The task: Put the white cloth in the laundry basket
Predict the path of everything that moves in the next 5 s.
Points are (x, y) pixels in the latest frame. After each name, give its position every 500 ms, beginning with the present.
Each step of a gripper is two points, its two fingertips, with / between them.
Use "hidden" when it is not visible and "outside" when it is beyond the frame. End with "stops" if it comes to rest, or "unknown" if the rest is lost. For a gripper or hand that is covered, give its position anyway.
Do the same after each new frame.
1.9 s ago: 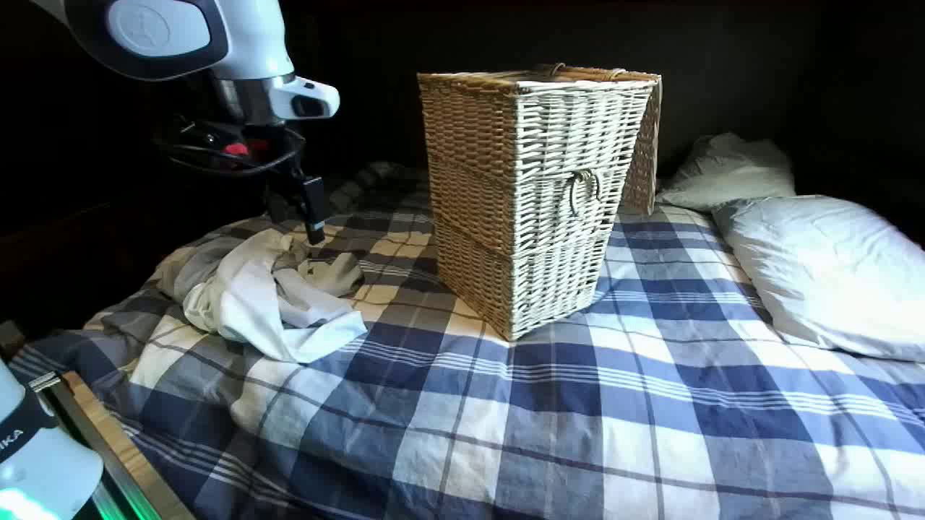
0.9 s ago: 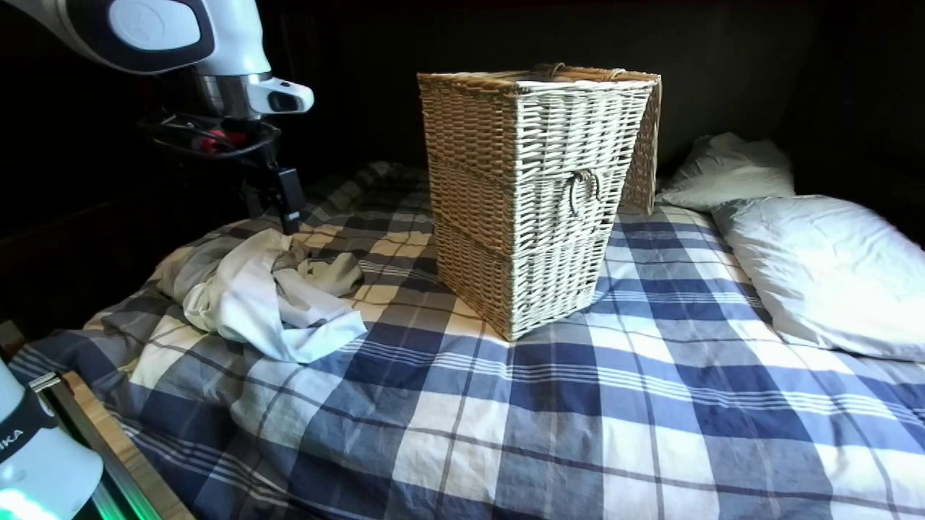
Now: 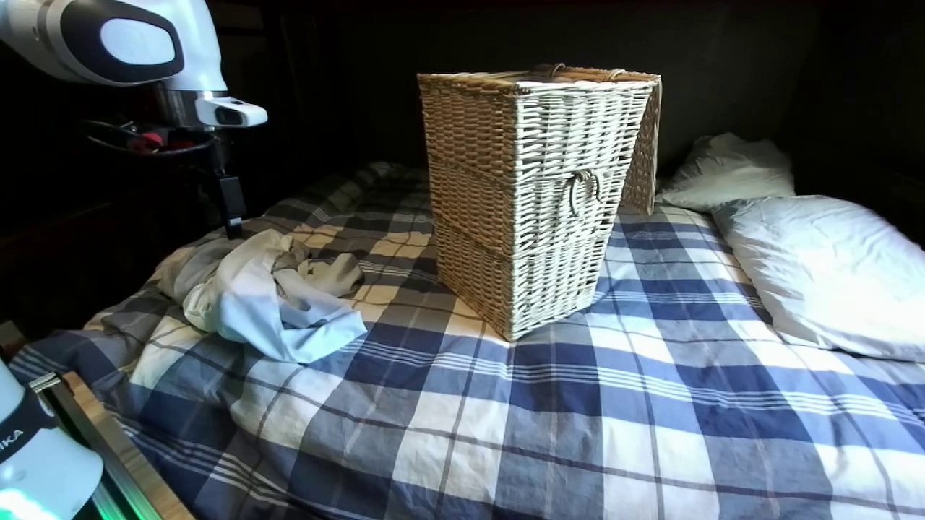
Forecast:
gripper: (239, 239)/(218, 226) (232, 250)/(210, 236) (233, 278)/(212, 261) (240, 296)/(216, 281) (259, 288)/(232, 281) (249, 298)/(239, 295) (237, 301)/(236, 300) (241, 262)/(238, 261) (256, 261)/(233, 260) (262, 255)/(231, 254) (277, 262)/(238, 260)

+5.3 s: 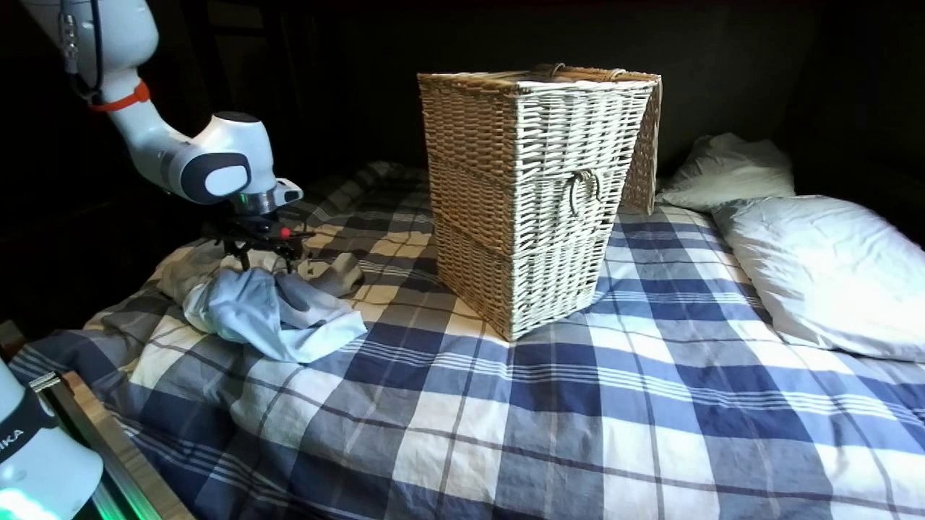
white cloth: (269, 303) (269, 306) (269, 308) (268, 308) (267, 299) (272, 270) (278, 234) (277, 219) (282, 206) (309, 173) (365, 138)
gripper: (289, 272)/(249, 270) (293, 289)/(251, 285) (275, 296)/(242, 291) (253, 296)/(244, 294) (243, 266)/(242, 266) (258, 199)/(258, 199) (267, 122)/(266, 122) (270, 110)/(269, 110) (277, 84)/(276, 84) (289, 9)/(288, 9) outside

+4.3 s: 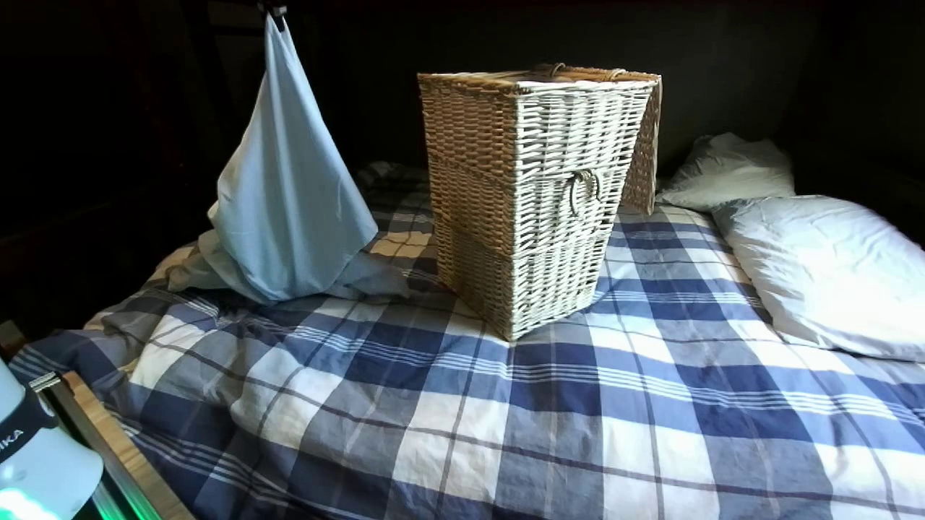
white cloth: (291, 185) (346, 150) (402, 114) (426, 106) (458, 127) (460, 121) (461, 106) (465, 102) (473, 114) (465, 144) (465, 144)
gripper: (282, 32)/(281, 32) outside outside outside outside outside outside outside outside outside/(512, 15) outside/(455, 6)

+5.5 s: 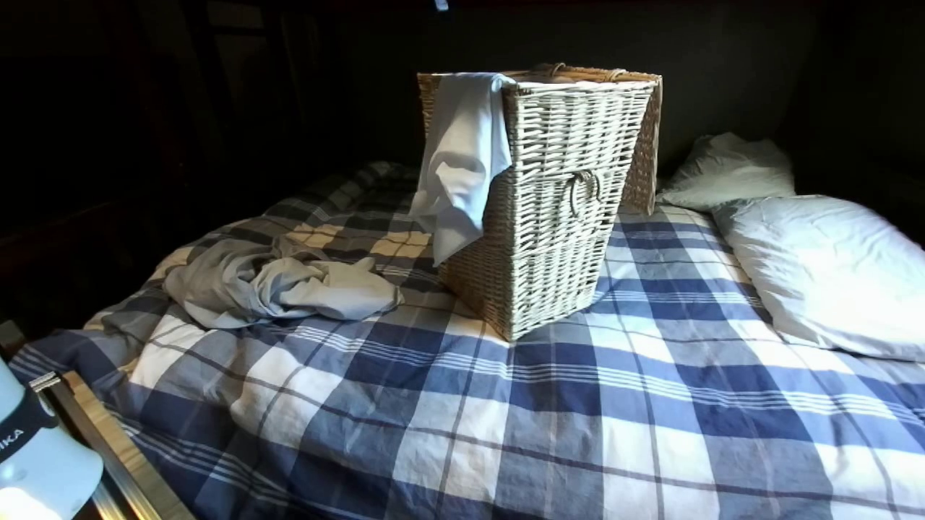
gripper: outside/(450, 9) outside/(437, 18) (455, 15)/(419, 29) (430, 116)/(398, 118) (424, 149)/(393, 148) (418, 149)/(388, 148) (408, 169)/(386, 165) (417, 186)/(401, 181) (419, 196)/(406, 190) (420, 200)/(410, 195) (422, 208)/(415, 203)

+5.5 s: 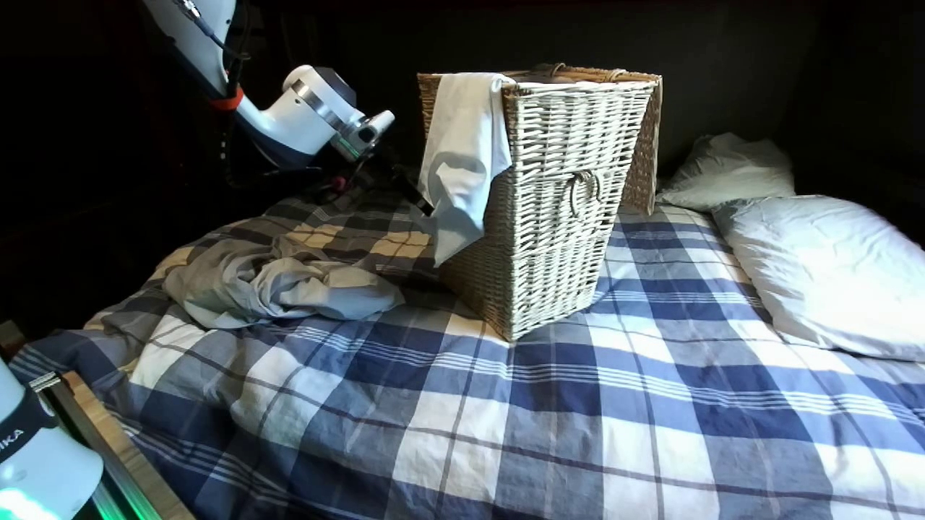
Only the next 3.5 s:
white cloth: (465, 146) (464, 147) (462, 136) (460, 114) (452, 66) (471, 50) (503, 64) hidden
gripper: (433, 214)/(430, 211) (437, 212)/(436, 212) (439, 196)/(439, 196) (445, 105)/(445, 105) (443, 8)/(442, 8) outside (522, 15)/(520, 16) (518, 20)/(508, 35)

